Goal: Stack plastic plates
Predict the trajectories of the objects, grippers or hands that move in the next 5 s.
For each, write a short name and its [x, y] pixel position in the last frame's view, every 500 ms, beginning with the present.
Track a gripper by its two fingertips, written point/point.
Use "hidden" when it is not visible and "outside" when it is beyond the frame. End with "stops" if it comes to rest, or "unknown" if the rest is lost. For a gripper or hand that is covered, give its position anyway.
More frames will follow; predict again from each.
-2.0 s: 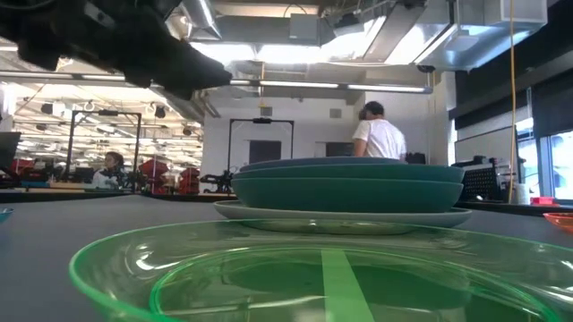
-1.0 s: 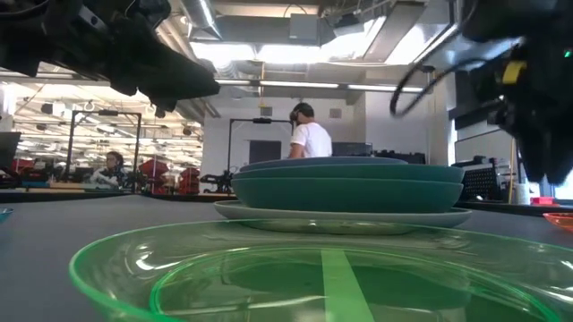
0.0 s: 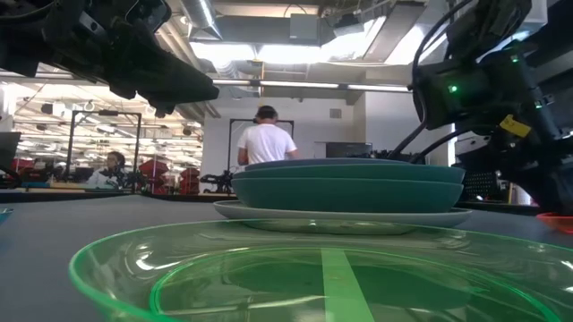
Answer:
orange translucent plate: [560, 222] [558, 202] [520, 141] [393, 85] [318, 112] hidden hidden hidden hidden hidden hidden
blue translucent plate: [4, 216] [4, 216] [4, 216] [4, 216] [4, 216] [4, 216] [4, 216] [4, 216] [4, 216] [1, 213] [42, 180]
robot's left gripper: [218, 93]/[212, 86] [218, 93]/[212, 86] [218, 92]/[212, 84] [218, 92]/[213, 84] [217, 91]/[211, 83] [217, 93]/[211, 85] [191, 122]/[179, 111] [15, 176]/outside outside outside [7, 188]/[6, 188]
robot's right gripper: [571, 223]/[568, 223] [569, 198]/[569, 198] [515, 124]/[515, 124] [367, 55]/[367, 55] [341, 117]/[341, 117] [346, 146]/[345, 147] [362, 109]/[351, 115] [374, 90]/[357, 97] [384, 56]/[367, 69] [374, 50]/[360, 62] [361, 13]/[355, 21]

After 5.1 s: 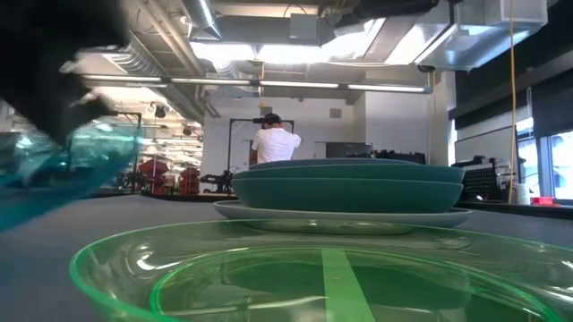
blue translucent plate: [52, 172] [274, 83] [293, 103] [311, 139] [317, 148] hidden hidden hidden hidden hidden hidden
green translucent plate: [333, 279] [333, 279] [333, 279] [333, 279] [333, 279] [333, 279] [333, 279] [333, 279] [333, 279] [309, 279] [279, 279]
robot's left gripper: [63, 151]/[63, 151] [243, 62]/[243, 62] [259, 90]/[259, 90] [276, 130]/[276, 130] [279, 135]/[282, 130] [268, 98]/[271, 92] [241, 65]/[233, 53] [237, 113]/[227, 97] [245, 187]/[245, 178] [243, 251]/[242, 247] [251, 248]/[250, 248]
robot's right gripper: [362, 7]/[357, 16] [366, 12]/[361, 21] [371, 26]/[366, 34] [374, 32]/[369, 39] [379, 42]/[373, 47] stops

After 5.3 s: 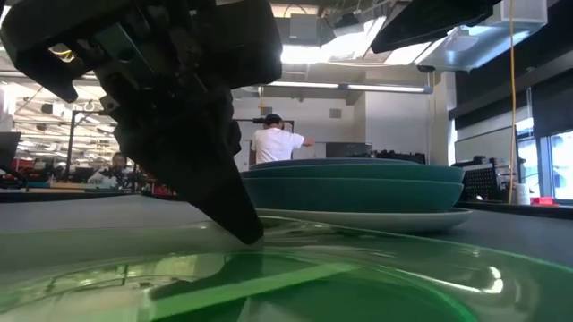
green translucent plate: [261, 279] [237, 224] [302, 39] [296, 111] hidden hidden hidden hidden hidden hidden hidden
robot's left gripper: [252, 241]/[252, 241] [250, 130]/[250, 130] [277, 21]/[277, 21] [281, 79]/[281, 79] [288, 113]/[288, 113] [291, 116]/[295, 113] [278, 96]/[280, 92] [209, 98]/[202, 91] [193, 109]/[186, 101] stops
robot's right gripper: [379, 43]/[374, 50] [381, 46]/[375, 52] [380, 45]/[375, 52] [361, 21]/[364, 29] [361, 20]/[364, 29] [362, 22]/[364, 30] [362, 23]/[365, 31] [364, 29]/[361, 39] [501, 42]/[465, 73] outside outside

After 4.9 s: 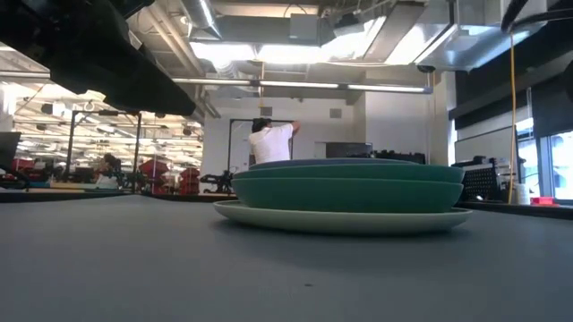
blue translucent plate: hidden hidden hidden hidden [419, 59] [388, 93] [358, 127] [333, 154] hidden hidden hidden
robot's left gripper: [194, 109]/[188, 102] [196, 110]/[190, 103] [196, 110]/[190, 103] [196, 110]/[190, 103] [196, 110]/[191, 103] [196, 110]/[191, 103] [196, 110]/[190, 103] [200, 81]/[195, 72] outside [202, 52]/[199, 46] [177, 82]/[177, 81]
robot's right gripper: outside outside outside outside [408, 73]/[408, 73] [352, 102]/[352, 102] [351, 143]/[352, 143] [350, 117]/[353, 123] [376, 78]/[377, 85] [400, 70]/[397, 78] [424, 71]/[423, 74]

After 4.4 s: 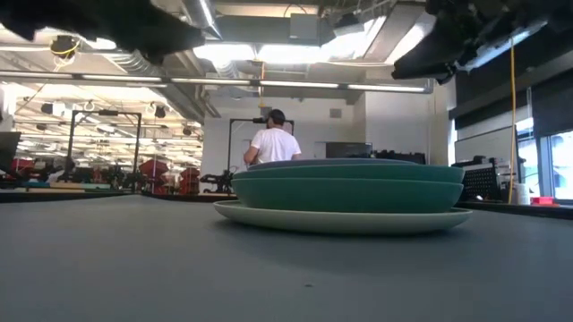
robot's left gripper: [205, 39]/[202, 33] [182, 80]/[181, 80] [166, 85]/[166, 85] [160, 72]/[160, 72] [152, 80]/[152, 80] stops
robot's right gripper: [394, 65]/[392, 73] [419, 67]/[416, 73] [443, 81]/[442, 82] [455, 83]/[455, 83] [450, 87]/[450, 87] [450, 87]/[450, 87] [450, 87]/[450, 87] [450, 87]/[450, 87] [450, 87]/[450, 88] [450, 87]/[450, 88] [448, 95]/[448, 95]

